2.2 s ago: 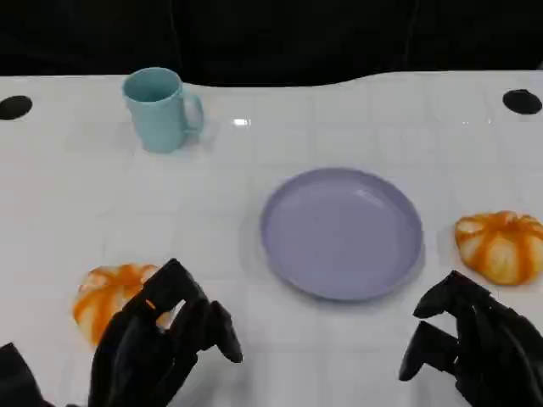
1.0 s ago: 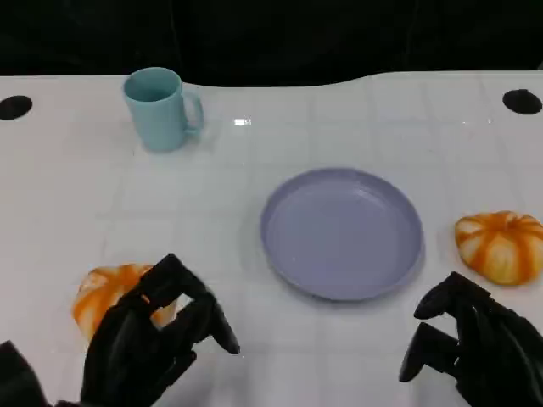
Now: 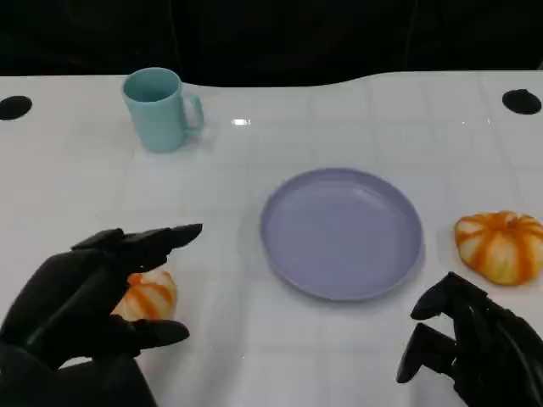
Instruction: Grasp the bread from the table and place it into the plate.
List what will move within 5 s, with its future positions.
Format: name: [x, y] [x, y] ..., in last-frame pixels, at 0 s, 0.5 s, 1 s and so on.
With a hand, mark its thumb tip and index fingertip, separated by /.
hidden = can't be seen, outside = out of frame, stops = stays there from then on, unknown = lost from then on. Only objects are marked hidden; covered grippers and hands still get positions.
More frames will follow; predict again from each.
orange striped bread roll: [124, 304] [124, 304] [124, 304] [126, 302] [129, 301] [133, 296] [136, 290] [144, 260] [176, 234] [214, 211] [252, 188]
left robot hand: [187, 333]/[200, 228] [171, 335]/[183, 242] [156, 337]/[166, 256] [147, 330]/[158, 263] [142, 317]/[156, 264] [139, 312]/[158, 264] [136, 309]/[161, 264] [147, 284]/[164, 244] [180, 260]/[195, 220] [219, 238]/[234, 196] [257, 216]/[272, 173]

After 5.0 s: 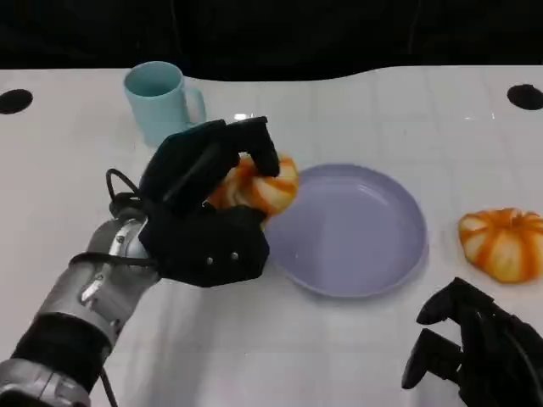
orange striped bread roll: [252, 188] [285, 186] [310, 186] [329, 192] [338, 209] [329, 219] [320, 229] [316, 233] stops
left robot hand: [257, 216]/[272, 173] [287, 214]/[306, 173] [310, 215]/[332, 174] [327, 217]/[353, 178] [336, 224]/[372, 184] [334, 227]/[364, 165] [332, 230]/[355, 145] [318, 240]/[335, 166] [296, 255]/[307, 214] [273, 270]/[279, 262] [255, 311]/[250, 293]

